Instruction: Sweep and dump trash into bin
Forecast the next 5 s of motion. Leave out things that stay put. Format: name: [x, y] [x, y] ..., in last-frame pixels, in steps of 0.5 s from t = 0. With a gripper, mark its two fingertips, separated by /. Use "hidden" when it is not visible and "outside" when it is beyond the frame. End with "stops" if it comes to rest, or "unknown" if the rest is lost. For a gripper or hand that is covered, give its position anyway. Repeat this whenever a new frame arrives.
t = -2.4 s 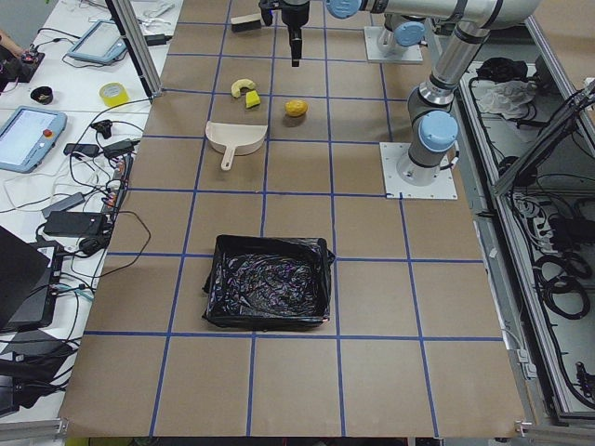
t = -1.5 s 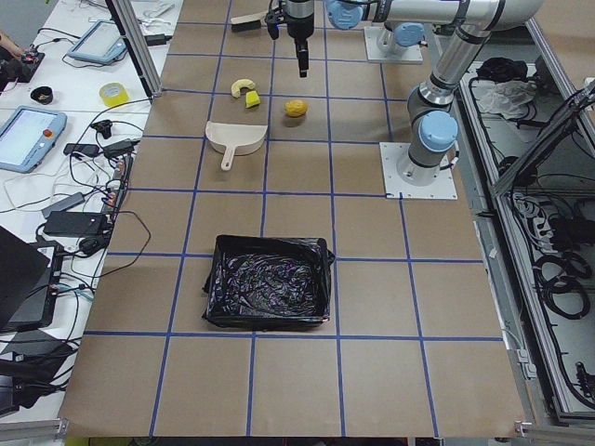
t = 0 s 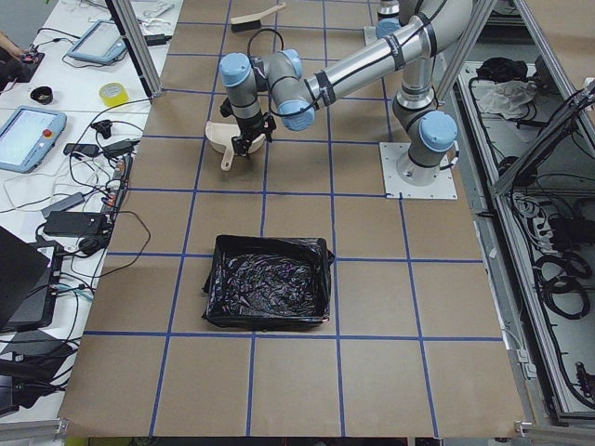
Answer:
hand brush with black bristles: [253, 20] [253, 20] [253, 20] [254, 21] [254, 21] [254, 22] [252, 24] [252, 29] [258, 43] [265, 57] [263, 66]
robot's left gripper: [250, 158]/[269, 142] [226, 159]/[251, 152] [217, 153]/[242, 154] [218, 160]/[242, 161] [219, 165]/[242, 165] [218, 164]/[240, 163] [219, 163]/[239, 162] [225, 164]/[234, 164] stops
robot's right gripper: outside [276, 11]/[269, 1] [280, 18]/[273, 9] [279, 18]/[274, 11] [279, 17]/[276, 14] [280, 13]/[278, 10] [278, 15]/[276, 12] [276, 29]/[275, 25] [284, 46]/[284, 42] [291, 60]/[292, 56] [290, 69]/[291, 65]

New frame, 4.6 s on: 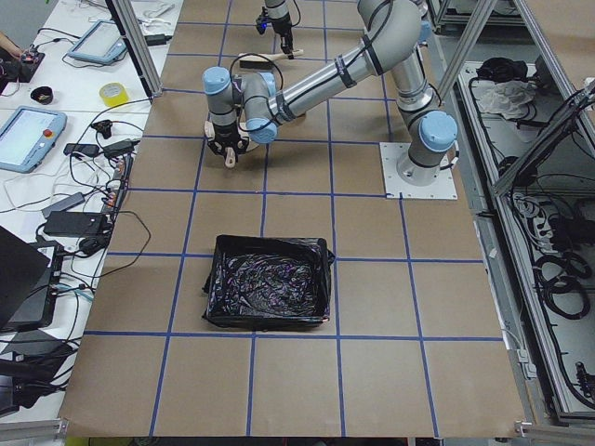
beige dustpan: [234, 138] [234, 138] [234, 138] [234, 138] [234, 138] [234, 138] [234, 138] [239, 138] [245, 138] [264, 139] [279, 140]
hand brush with black bristles: [266, 59] [262, 67] [258, 75] [252, 90] [250, 104] [250, 118] [259, 120] [262, 105] [263, 86] [274, 74] [285, 68]
curved pale yellow food piece: hidden hidden hidden hidden hidden [218, 122] [218, 124] hidden hidden hidden [266, 124]
yellow sponge piece: hidden hidden hidden hidden hidden [242, 131] [242, 132] [248, 132] [254, 133] [273, 135] [288, 137]
robot's left gripper: [228, 161]/[237, 161] [229, 161]/[237, 161] [228, 161]/[237, 161] [228, 161]/[237, 161] [228, 161]/[237, 161] [228, 161]/[237, 161] [228, 161]/[237, 161] [228, 160]/[237, 160] [237, 160]/[246, 160] [260, 164]/[268, 164] [278, 162]/[287, 162]
robot's right gripper: [292, 62]/[292, 58] [289, 70]/[290, 66] [285, 81]/[286, 77] [283, 97]/[284, 93] [276, 116]/[278, 112] [274, 128]/[276, 124] [281, 131]/[283, 127] [291, 120]/[293, 116] [287, 92]/[289, 88] [301, 71]/[302, 66] [318, 76]/[320, 71]

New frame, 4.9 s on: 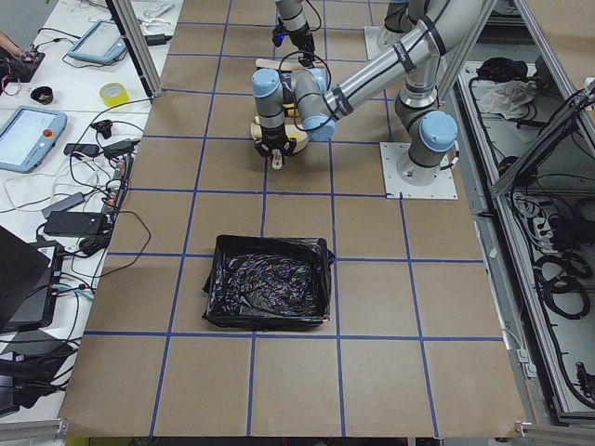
beige dustpan: [279, 140] [281, 140] [283, 140] [285, 139] [285, 139] [285, 139] [285, 139] [285, 139] [279, 141] [271, 142] [275, 158]
hand brush with black bristles: [284, 66] [290, 74] [296, 81] [302, 89] [296, 98] [288, 106] [285, 104] [287, 87] [273, 63] [254, 38] [242, 19]
curved pale yellow food piece: [266, 124] [267, 124] [269, 124] [270, 125] [271, 125] [271, 125] [270, 126] [270, 126] [263, 127] [254, 129] [253, 143]
yellow sponge piece: [287, 137] [289, 136] [290, 136] [292, 136] hidden hidden hidden hidden hidden [275, 142] hidden
robot's left gripper: [275, 163]/[284, 163] [282, 162]/[291, 162] [282, 163]/[291, 163] [282, 163]/[291, 162] [281, 163]/[290, 162] [281, 162]/[290, 162] [281, 162]/[290, 162] [280, 163]/[289, 163] [277, 168]/[286, 168] [269, 175]/[279, 175] [267, 189]/[278, 188]
robot's right gripper: [314, 74]/[315, 69] [326, 86]/[328, 82] [329, 98]/[331, 94] [329, 104]/[331, 100] [321, 114]/[323, 110] [312, 129]/[315, 125] [313, 127]/[316, 122] [316, 111]/[318, 107] [304, 83]/[306, 78] [282, 49]/[283, 45] [267, 22]/[268, 18]

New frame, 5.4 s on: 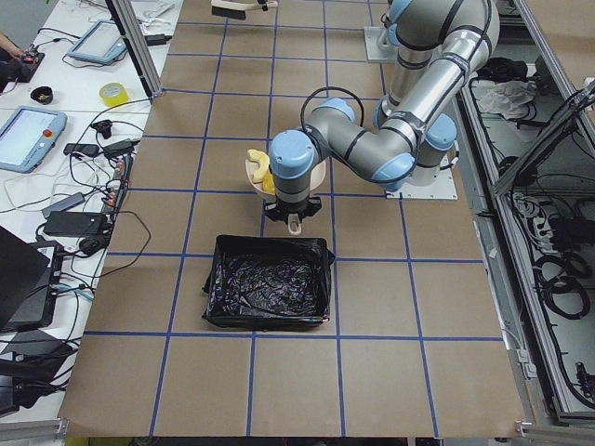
beige dustpan: [286, 183] [283, 230] [279, 277] [286, 300] [294, 314] [284, 310] [275, 307] [271, 299] [269, 289] [268, 278] [254, 224]
hand brush with black bristles: [238, 8] [244, 12] [250, 15] [252, 17] [253, 18] [255, 19] stops
curved pale yellow food piece: [258, 164] [252, 212] [246, 259] [254, 278] [266, 289] [265, 286] [264, 283] [263, 280] stops
yellow sponge piece: hidden hidden [284, 288] hidden hidden hidden [281, 290] [277, 294] [270, 302] [263, 309] [261, 310]
orange potato-shaped item: [272, 180] [270, 227] [267, 273] [276, 289] [287, 293] [288, 279] [290, 266] [291, 260] stops
robot's left gripper: [288, 224]/[300, 222] [304, 274]/[317, 271] [297, 321]/[310, 316] [300, 350]/[315, 348] [283, 355]/[298, 356] [271, 341]/[286, 343] [255, 327]/[270, 330] [245, 309]/[261, 312] [248, 294]/[263, 299] [243, 287]/[257, 292] [228, 250]/[241, 254]
robot's right gripper: [266, 13]/[266, 10] [271, 13]/[271, 10] [275, 16]/[275, 13] [277, 16]/[278, 13] [278, 18]/[278, 14] [278, 21]/[279, 17] [278, 24]/[279, 17] [274, 15]/[276, 4] outside outside outside

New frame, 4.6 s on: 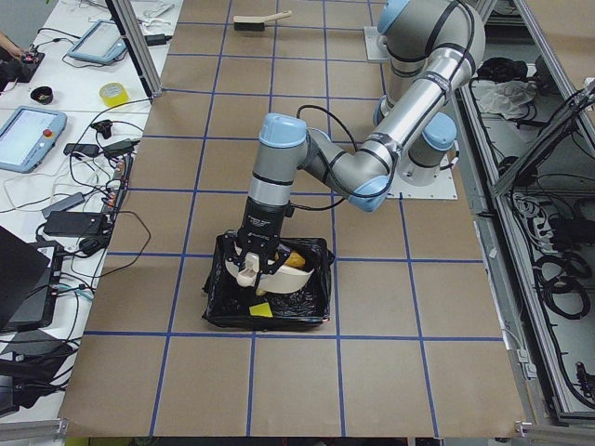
beige dustpan: [268, 276] [250, 212] [233, 148] [234, 134] [240, 135] [240, 138] stops
robot's left gripper: [241, 283]/[255, 288] [224, 238]/[237, 241] [220, 177]/[231, 178] [224, 155]/[234, 155] [228, 156]/[237, 156] [225, 158]/[234, 159] [223, 157]/[239, 157] [227, 134]/[250, 131] [249, 107]/[271, 99] [269, 93]/[286, 80] [284, 86]/[294, 70]

